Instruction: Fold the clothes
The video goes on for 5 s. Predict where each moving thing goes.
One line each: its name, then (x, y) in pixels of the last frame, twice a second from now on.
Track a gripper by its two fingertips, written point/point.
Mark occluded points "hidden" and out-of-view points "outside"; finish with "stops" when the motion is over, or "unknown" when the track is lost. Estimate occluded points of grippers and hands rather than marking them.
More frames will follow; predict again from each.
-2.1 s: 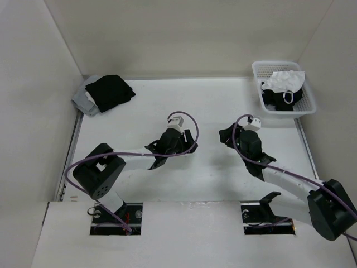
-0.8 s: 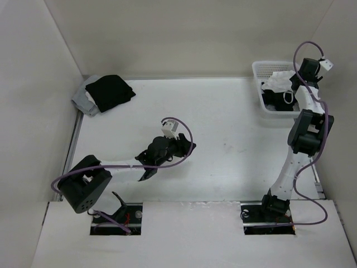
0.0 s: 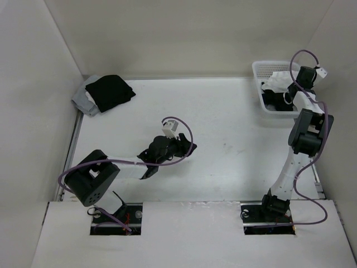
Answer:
white tank top: (283, 83) (270, 77) (223, 121) (190, 151) (190, 151) (188, 130) (186, 97) (193, 144) (198, 149) stops
robot's left gripper: (189, 144)/(196, 145) (185, 137)/(192, 138) (145, 127)/(152, 123) (152, 144)/(159, 142) (166, 157)/(174, 156) (169, 148)/(171, 148) (153, 70)/(154, 69) (137, 126)/(141, 121) (157, 156)/(164, 154) (158, 177)/(165, 176) (164, 179)/(166, 178)
robot's right gripper: (297, 89)/(297, 89) (281, 40)/(281, 40) (193, 99)/(196, 98) (209, 143)/(209, 143) (223, 155)/(228, 157) (219, 151)/(219, 151) (217, 78)/(217, 78) (212, 165)/(212, 165) (223, 161)/(223, 161) stops

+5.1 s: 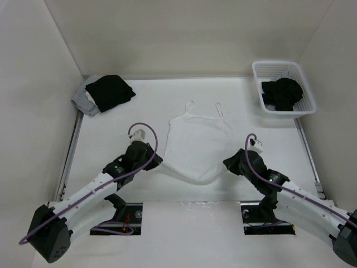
white tank top: (199, 146) (187, 125) (182, 123) (182, 104) (182, 86) (181, 113) (181, 139) (182, 133) (183, 128) stops
robot's left gripper: (161, 159)/(162, 158) (142, 101)/(144, 101) (127, 87)/(129, 86) (130, 66)/(131, 65) (143, 104)/(144, 103) (141, 152)/(142, 151) (141, 145)/(142, 144) (144, 112)/(144, 111) (144, 113)/(147, 110) (145, 136)/(150, 132) (146, 139)/(150, 135)
robot's right gripper: (224, 160)/(224, 160) (238, 114)/(238, 114) (246, 95)/(246, 95) (227, 64)/(227, 64) (223, 108)/(223, 108) (216, 166)/(216, 166) (218, 147)/(218, 147) (218, 116)/(218, 116) (217, 113)/(221, 116) (217, 145)/(219, 146) (216, 144)/(221, 146)

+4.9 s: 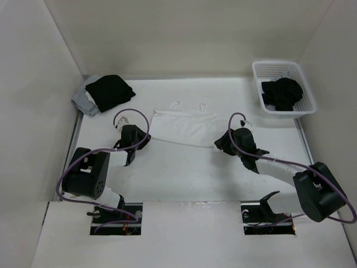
white tank top: (183, 128) (183, 128) (183, 128) (183, 128) (183, 128) (183, 128) (183, 128) (183, 129) (180, 138) (175, 150) (180, 144)
robot's left gripper: (146, 138)/(149, 135) (146, 138)/(148, 136) (146, 137)/(148, 136) (146, 137)/(149, 135) (146, 137)/(148, 136) (144, 137)/(145, 136) (144, 138)/(149, 134) (147, 135)/(148, 134) (132, 122)/(133, 121) (138, 135)/(140, 134) (146, 121)/(147, 120)
robot's right gripper: (215, 142)/(221, 145) (213, 147)/(215, 148) (214, 145)/(216, 146) (213, 143)/(218, 145) (213, 145)/(214, 145) (213, 143)/(213, 143) (213, 142)/(213, 142) (213, 142)/(213, 142) (223, 139)/(223, 139) (218, 140)/(218, 140) (215, 120)/(215, 120)

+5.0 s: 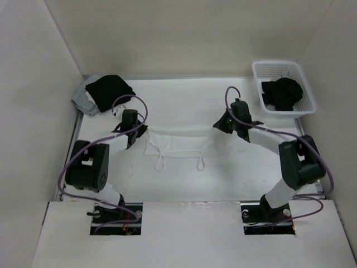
white tank top: (180, 144) (181, 139) (180, 144) (182, 146) (183, 146) (183, 146) (181, 146) (181, 146) (189, 147) stops
robot's left gripper: (144, 127)/(145, 126) (145, 124)/(146, 123) (141, 137)/(142, 136) (139, 151)/(141, 149) (161, 142)/(165, 140) (148, 143)/(151, 141) (150, 138)/(153, 135) (149, 134)/(153, 132) (154, 136)/(158, 133) (156, 138)/(159, 136) (154, 139)/(157, 137)
robot's right gripper: (215, 125)/(215, 125) (217, 125)/(217, 125) (218, 145)/(218, 145) (219, 149)/(222, 150) (212, 138)/(212, 138) (215, 141)/(217, 142) (213, 145)/(219, 148) (209, 147)/(209, 147) (223, 144)/(223, 144) (200, 137)/(200, 137) (171, 142)/(180, 143)

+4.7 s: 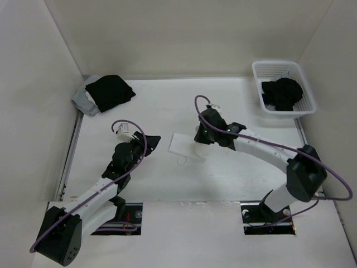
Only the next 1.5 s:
robot's left gripper: (156, 139)/(159, 136) (153, 139)/(157, 137) (156, 145)/(161, 142) (142, 153)/(151, 148)
robot's right gripper: (196, 138)/(196, 138) (171, 142)/(179, 142) (210, 144)/(210, 144) (227, 132)/(235, 136)

